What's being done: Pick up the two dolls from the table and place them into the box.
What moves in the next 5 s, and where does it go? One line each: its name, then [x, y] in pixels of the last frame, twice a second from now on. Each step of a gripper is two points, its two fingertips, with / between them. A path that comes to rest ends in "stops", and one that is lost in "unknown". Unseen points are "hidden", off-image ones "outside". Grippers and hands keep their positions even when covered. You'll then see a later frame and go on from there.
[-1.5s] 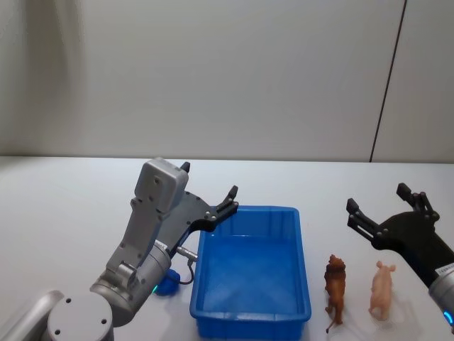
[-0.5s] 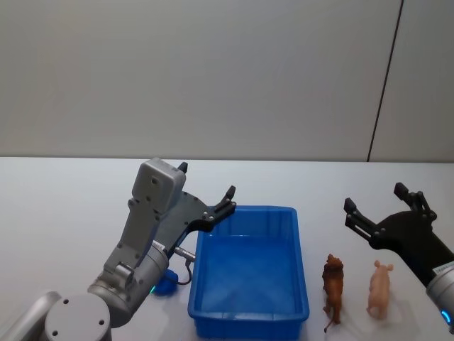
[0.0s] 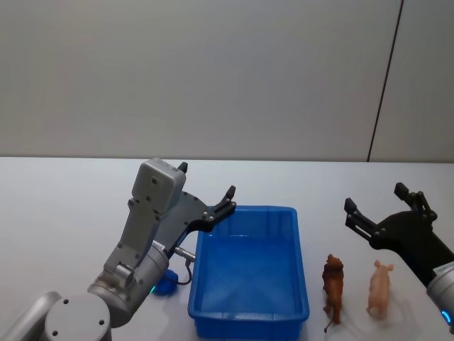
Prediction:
pink toy pig: [379, 289] [379, 289] [379, 289] [379, 289] [379, 289] [379, 289] [378, 282] [377, 259] [358, 235] [318, 229] [270, 275]
right gripper: [348, 200]/[398, 184] [352, 221]/[402, 208] [357, 242]/[407, 231] [360, 262]/[408, 254] [355, 278]/[400, 271] [350, 293]/[391, 288] [364, 290]/[390, 288] [364, 268]/[388, 265] [345, 245]/[370, 242] [307, 243]/[333, 237] [261, 248]/[288, 232]

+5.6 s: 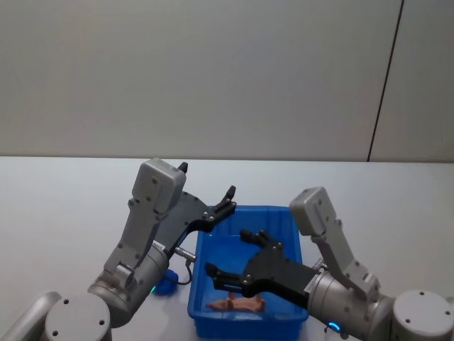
brown toy lion: [333, 288] [333, 288] [333, 288] [333, 288] [333, 288] [333, 288] [333, 288] [333, 288] [331, 286] [329, 268] [323, 247]
right gripper: [207, 266]/[242, 232] [215, 264]/[250, 234] [249, 258]/[288, 232] [282, 252]/[325, 230] [302, 256]/[347, 240] [305, 268]/[350, 254] [307, 279]/[353, 267] [310, 290]/[353, 280] [318, 294]/[345, 287] [322, 279]/[342, 274] [317, 255]/[337, 249]

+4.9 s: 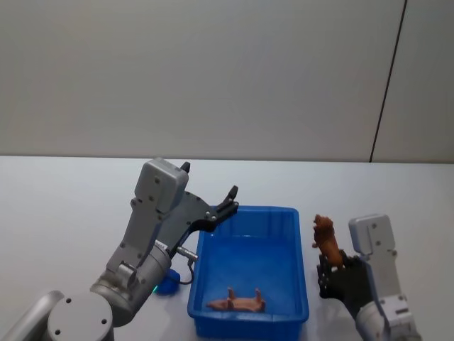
brown toy lion: [328, 246] [292, 251] [251, 263] [236, 268] stops
left gripper: [187, 163]/[236, 187] [186, 163]/[234, 187] [185, 163]/[233, 187] [185, 163]/[233, 187] [185, 163]/[233, 187] [183, 164]/[232, 188] [174, 171]/[222, 193] [155, 189]/[201, 206] [141, 211]/[185, 223] [133, 231]/[176, 241] [131, 248]/[172, 258]
right gripper: [321, 256]/[341, 251] [288, 247]/[310, 233] [258, 246]/[291, 225] [257, 243]/[298, 222] [291, 236]/[336, 219] [322, 232]/[370, 220] [334, 231]/[384, 220] [338, 231]/[388, 220] stops

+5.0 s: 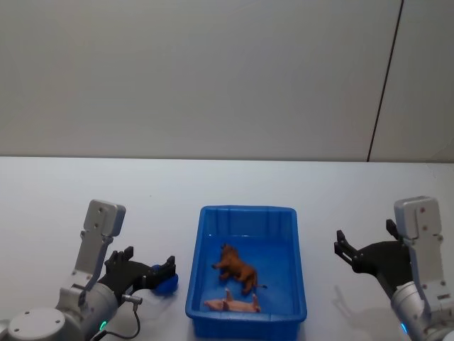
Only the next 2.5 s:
small blue toy: [163, 281] [163, 281] [161, 278] [161, 267] [165, 234] [192, 213]
left gripper: [131, 247]/[172, 257] [135, 259]/[171, 267] [147, 262]/[167, 267] [150, 251]/[164, 255] [155, 220]/[168, 224] [183, 197]/[194, 202]

